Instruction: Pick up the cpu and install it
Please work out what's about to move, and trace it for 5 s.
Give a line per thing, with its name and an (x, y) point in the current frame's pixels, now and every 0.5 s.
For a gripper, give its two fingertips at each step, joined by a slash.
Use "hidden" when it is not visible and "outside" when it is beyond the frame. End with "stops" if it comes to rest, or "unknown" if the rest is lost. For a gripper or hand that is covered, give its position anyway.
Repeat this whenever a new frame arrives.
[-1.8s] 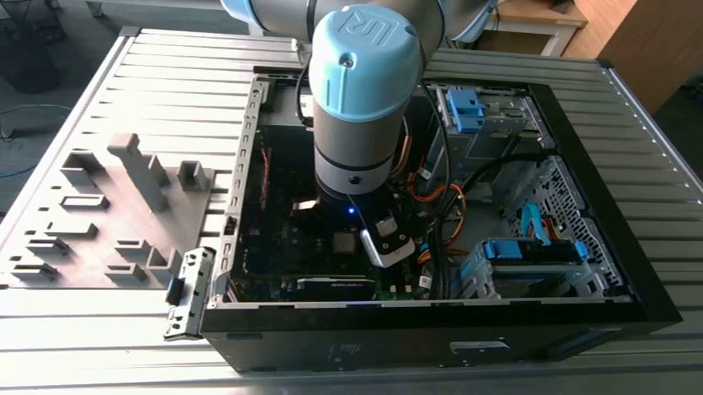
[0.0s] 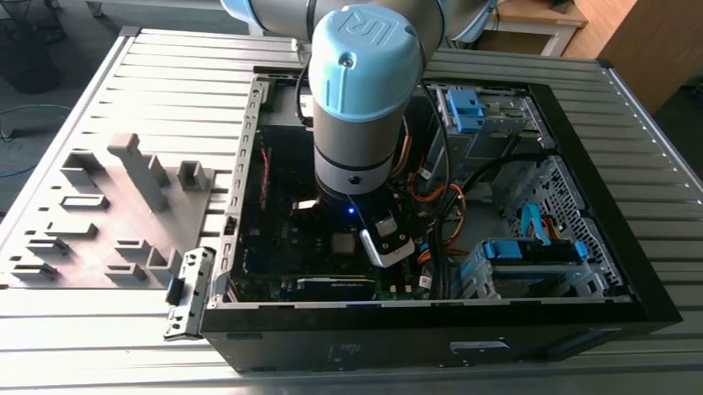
gripper: (363, 244)/(332, 244) (363, 242)/(332, 242) (364, 240)/(332, 240) (364, 240)/(332, 240) (358, 240)/(338, 240) (350, 240)/(346, 240) (348, 240)/(348, 240) (348, 242)/(348, 242) stops

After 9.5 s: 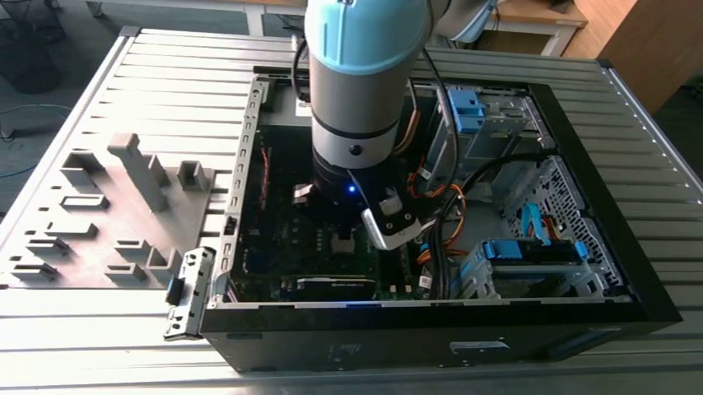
gripper: (348, 234)/(347, 234) (348, 232)/(348, 232) (348, 231)/(348, 231) (350, 231)/(349, 231) (350, 231)/(349, 231) (350, 231)/(349, 231) (351, 231)/(350, 231) (357, 231)/(356, 231) (359, 228)/(359, 228) (360, 224)/(359, 224) (360, 221)/(360, 221)

